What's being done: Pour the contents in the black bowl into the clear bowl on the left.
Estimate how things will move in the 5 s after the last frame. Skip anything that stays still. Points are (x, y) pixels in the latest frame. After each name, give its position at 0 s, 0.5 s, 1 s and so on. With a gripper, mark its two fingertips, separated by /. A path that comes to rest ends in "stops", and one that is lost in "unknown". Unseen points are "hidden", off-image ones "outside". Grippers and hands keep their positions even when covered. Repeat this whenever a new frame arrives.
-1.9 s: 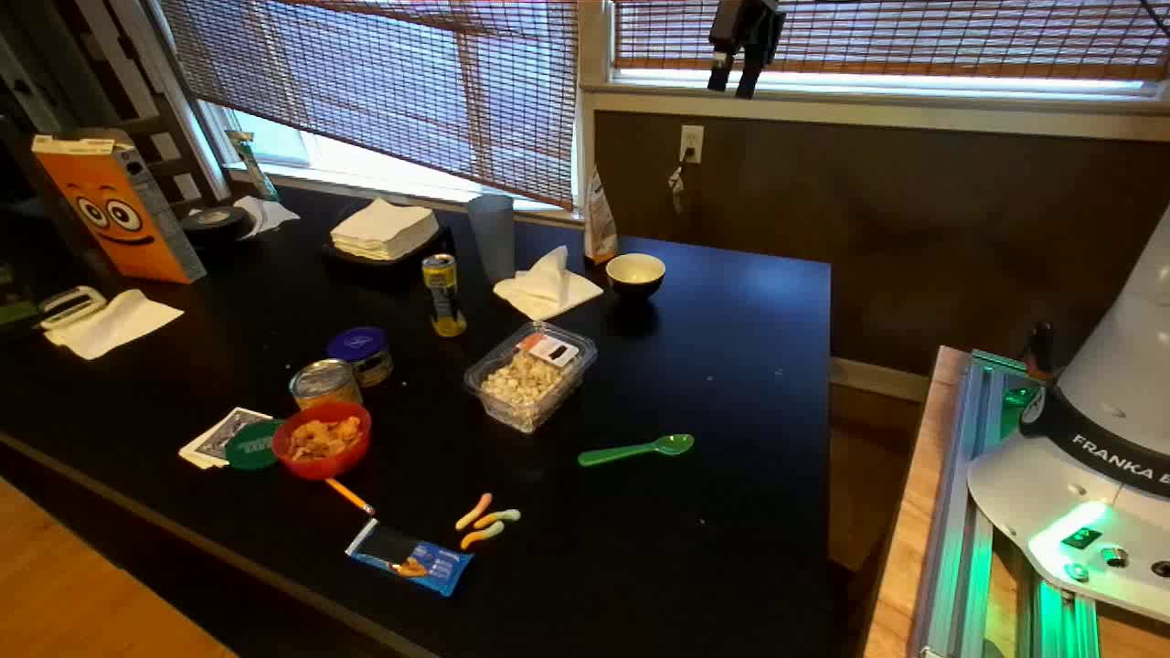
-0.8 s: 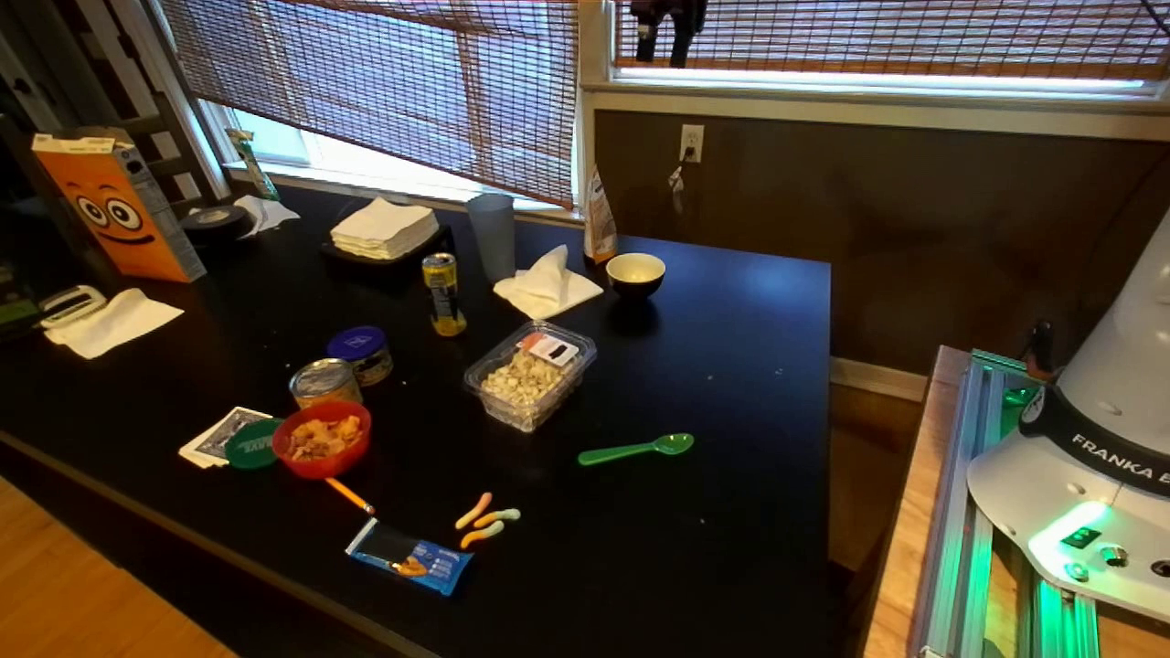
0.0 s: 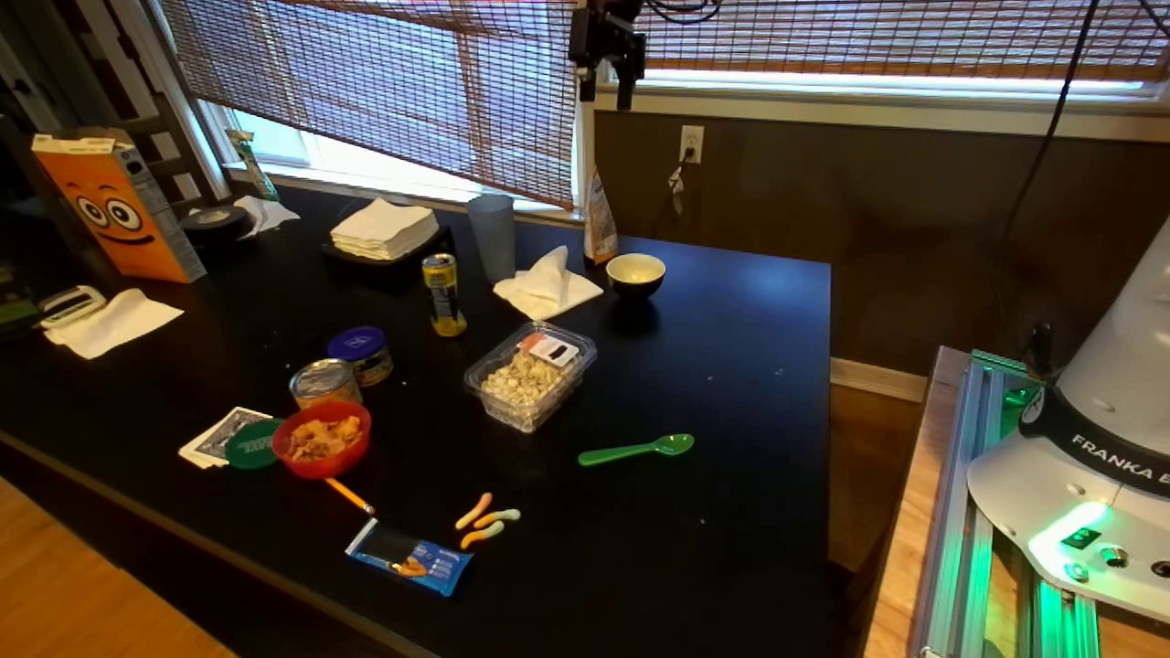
black bowl with cream interior: (634, 278) (634, 278) (634, 278) (634, 278) (634, 278) (634, 278) (634, 278) (634, 278) (644, 281) (669, 287) (694, 294)
gripper: (626, 110)/(591, 103) (623, 108)/(589, 101) (601, 138)/(561, 133) (627, 184)/(586, 183) (665, 222)/(622, 227) (665, 228)/(621, 233) (655, 256)/(611, 263) (639, 272)/(604, 280) (622, 281)/(610, 285) (635, 271)/(631, 272) (688, 293)/(685, 296)

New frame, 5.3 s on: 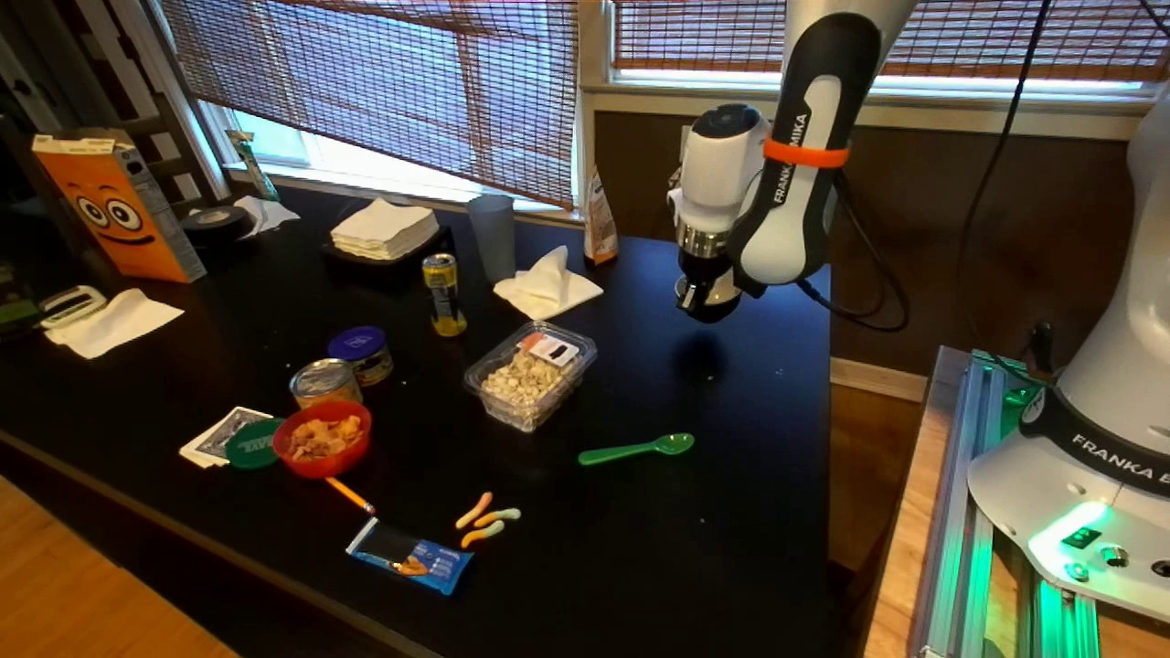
black bowl with cream interior: (707, 298) (698, 301) (667, 315) (624, 332) (595, 339) (576, 337) (561, 334) (547, 329) (531, 325) (525, 334) (525, 338)
gripper: (695, 311)/(693, 315) (691, 315)/(690, 318) (671, 338)/(670, 342) (625, 365)/(626, 369) (603, 374)/(603, 379) (589, 366)/(590, 371) (576, 358)/(577, 363) (558, 345)/(559, 349) (539, 349)/(540, 353) (527, 362)/(528, 366) (528, 352)/(533, 382)

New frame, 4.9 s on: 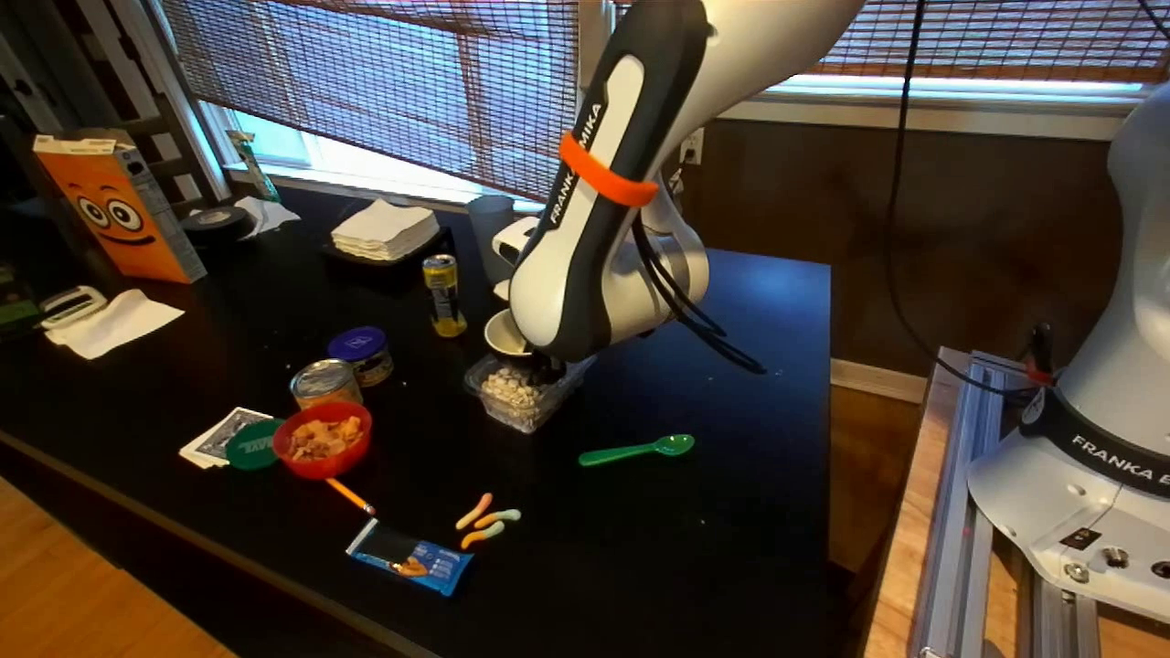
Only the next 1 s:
gripper: (528, 355)/(532, 382) (534, 323)/(544, 378) (567, 320)/(577, 379)

